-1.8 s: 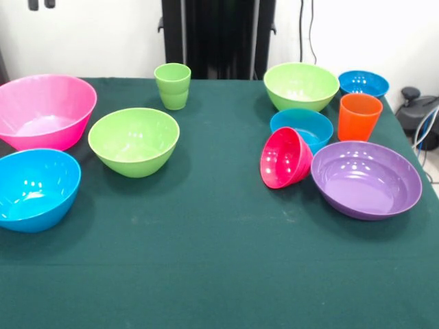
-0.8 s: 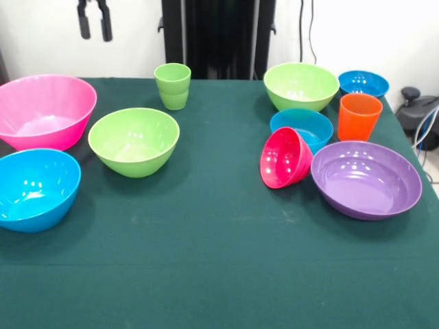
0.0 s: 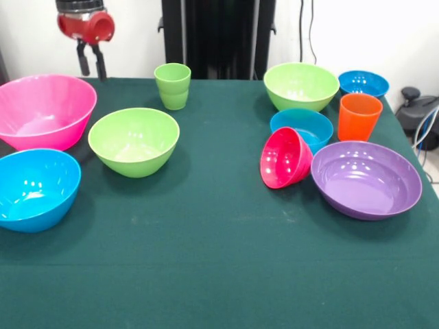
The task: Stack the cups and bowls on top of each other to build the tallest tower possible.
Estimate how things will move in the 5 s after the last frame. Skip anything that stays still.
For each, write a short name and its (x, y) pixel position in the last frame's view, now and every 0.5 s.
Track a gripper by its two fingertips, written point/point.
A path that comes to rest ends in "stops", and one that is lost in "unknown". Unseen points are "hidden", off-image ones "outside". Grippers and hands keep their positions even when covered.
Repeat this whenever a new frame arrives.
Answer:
gripper: (103, 80)/(90, 76) (89, 97)/(78, 92) (88, 112)/(78, 106) (92, 116)/(82, 111) (82, 109)/(73, 104) (61, 90)/(53, 86) (65, 92)/(56, 89) (85, 101)/(75, 99) (101, 108)/(92, 106) (120, 115)/(110, 113) (132, 120)/(122, 119)

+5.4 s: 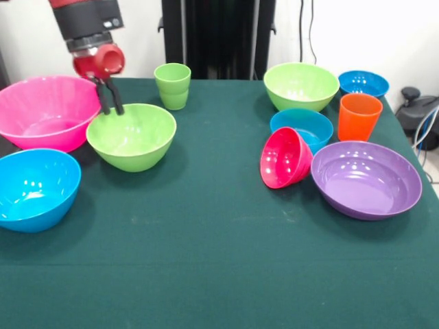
gripper: (121, 115)/(111, 114) (67, 85)/(59, 83) (56, 78)/(47, 76) (87, 90)/(76, 88) (90, 104)/(79, 101) (66, 109)/(57, 105) (59, 120)/(51, 115) (67, 127)/(59, 123) (71, 130)/(63, 126) (71, 130)/(63, 126) (47, 116)/(40, 112)

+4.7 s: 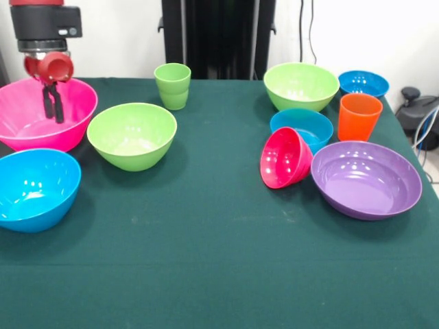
light green bowl: (132, 136) (132, 136) (132, 136) (132, 136) (132, 136) (132, 136) (132, 136) (136, 136) (140, 137) stops
large blue bowl: (32, 190) (32, 190) (32, 190) (32, 190) (32, 190) (32, 190) (32, 190) (31, 192) (30, 197) stops
gripper: (65, 126)/(57, 122) (42, 114)/(35, 110) (40, 113)/(32, 109) (52, 119)/(45, 115) (61, 123)/(53, 119) (63, 124)/(54, 121) (63, 129)/(55, 125) (72, 144)/(64, 142) (73, 155)/(65, 152) (68, 160)/(65, 159) (65, 159)/(62, 158)

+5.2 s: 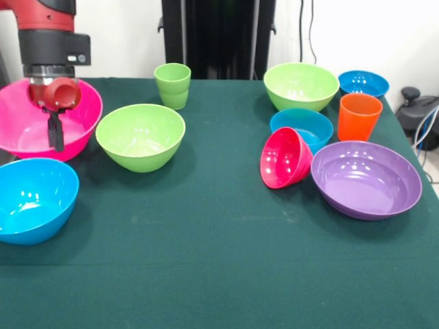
large pink bowl: (47, 119) (39, 110) (41, 106) (55, 104) (79, 101) (92, 82) (92, 62) (111, 53) (143, 55) (173, 58) (203, 59)
gripper: (59, 149)/(57, 149) (42, 103)/(42, 103) (46, 81)/(46, 81) (67, 73)/(67, 73) (90, 65)/(90, 65) (97, 38)/(97, 38) (94, 10)/(94, 10) outside outside outside outside

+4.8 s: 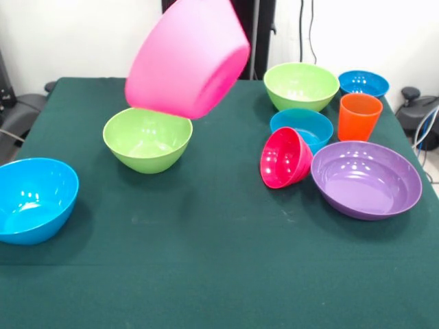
large pink bowl: (187, 58) (219, 60) (245, 72) (258, 85) (247, 98) (216, 105) (228, 100) (260, 91) (276, 82) (275, 82) (266, 85)
gripper: outside outside outside outside (262, 16)/(262, 16) (227, 23)/(227, 23) (232, 19)/(232, 19) (265, 2)/(265, 2) outside outside outside

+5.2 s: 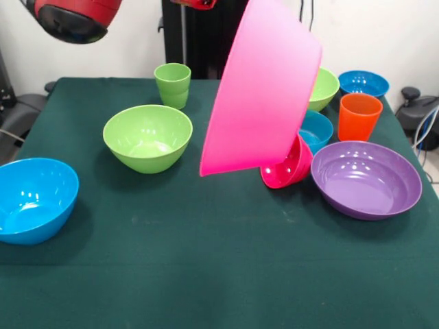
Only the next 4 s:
large pink bowl: (260, 87) (255, 98) (246, 117) (240, 134) (247, 141) (258, 144) (278, 137) (285, 125) (284, 116)
gripper: outside outside (246, 18)/(246, 18) (242, 40)/(242, 40) (242, 50)/(242, 50) (253, 55)/(253, 55) (271, 45)/(271, 45) (273, 34)/(273, 34) (276, 21)/(276, 21)

